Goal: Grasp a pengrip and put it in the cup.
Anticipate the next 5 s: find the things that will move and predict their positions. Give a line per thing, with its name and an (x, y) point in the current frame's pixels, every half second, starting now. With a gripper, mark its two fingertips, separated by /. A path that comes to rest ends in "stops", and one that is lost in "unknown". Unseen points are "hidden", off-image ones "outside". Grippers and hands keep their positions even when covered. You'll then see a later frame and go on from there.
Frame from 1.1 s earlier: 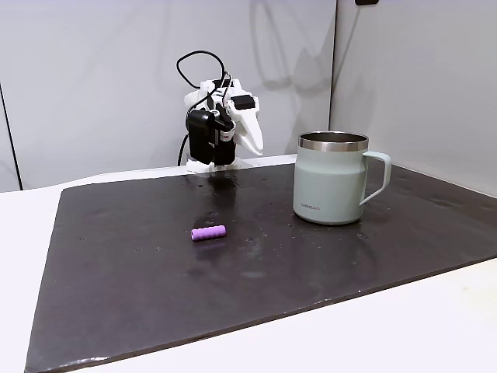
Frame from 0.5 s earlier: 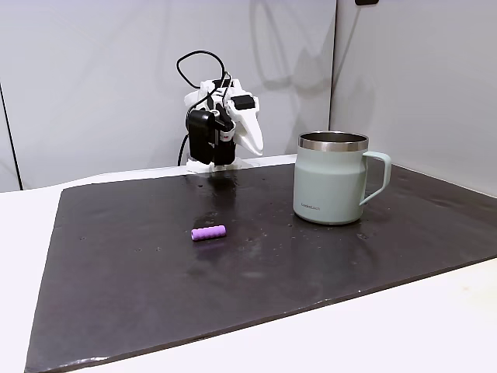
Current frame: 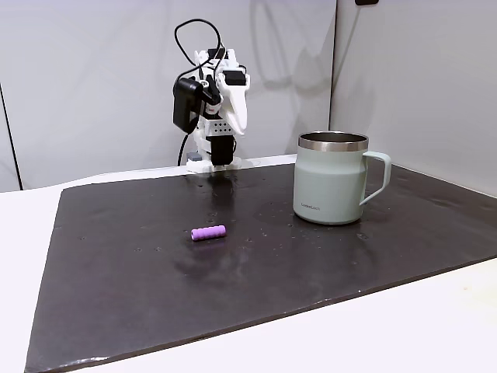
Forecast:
purple pen grip: (208, 232) (208, 232) (208, 232) (208, 232) (208, 232) (207, 232) (203, 219) (196, 190) (212, 109) (276, 91) hidden
white robot gripper: (243, 130)/(241, 134) (217, 110)/(213, 119) (207, 108)/(198, 127) (207, 156)/(200, 159) (216, 202)/(208, 194) (214, 230)/(207, 220) (208, 222)/(203, 216) (201, 192)/(197, 187) (218, 110)/(214, 109) (282, 92)/(276, 91) (338, 85)/(318, 98)

